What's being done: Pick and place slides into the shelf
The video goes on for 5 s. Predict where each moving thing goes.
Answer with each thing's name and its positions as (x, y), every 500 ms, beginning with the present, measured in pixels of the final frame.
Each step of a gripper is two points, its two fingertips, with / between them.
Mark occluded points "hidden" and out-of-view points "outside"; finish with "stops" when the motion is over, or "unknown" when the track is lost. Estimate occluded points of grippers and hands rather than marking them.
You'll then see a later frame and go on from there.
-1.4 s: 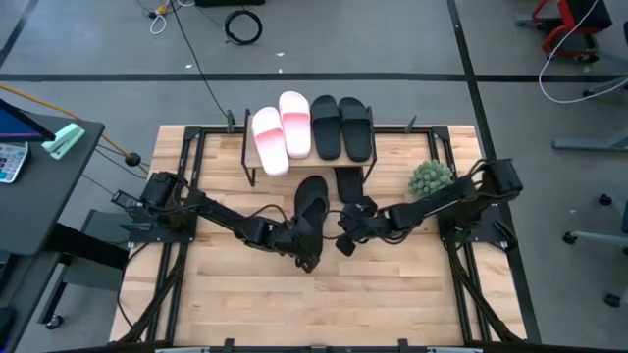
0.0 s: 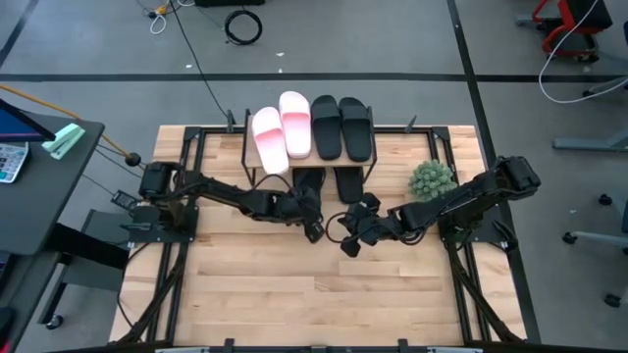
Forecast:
robot's left gripper: (321, 214)/(321, 214) (306, 220)/(306, 220) (306, 209)/(306, 210) (305, 194)/(305, 194) (311, 185)/(312, 186) (284, 163)/(284, 164) (231, 156)/(232, 158) (230, 169)/(231, 170) (232, 177)/(233, 179) (230, 174)/(230, 175) (239, 179)/(239, 180)
robot's right gripper: (338, 221)/(338, 221) (339, 221)/(339, 221) (340, 222)/(340, 221) (340, 222)/(340, 221) (341, 219)/(341, 219) (363, 208)/(363, 207) (389, 201)/(389, 200) (396, 216)/(395, 215) (399, 226)/(398, 225) stops

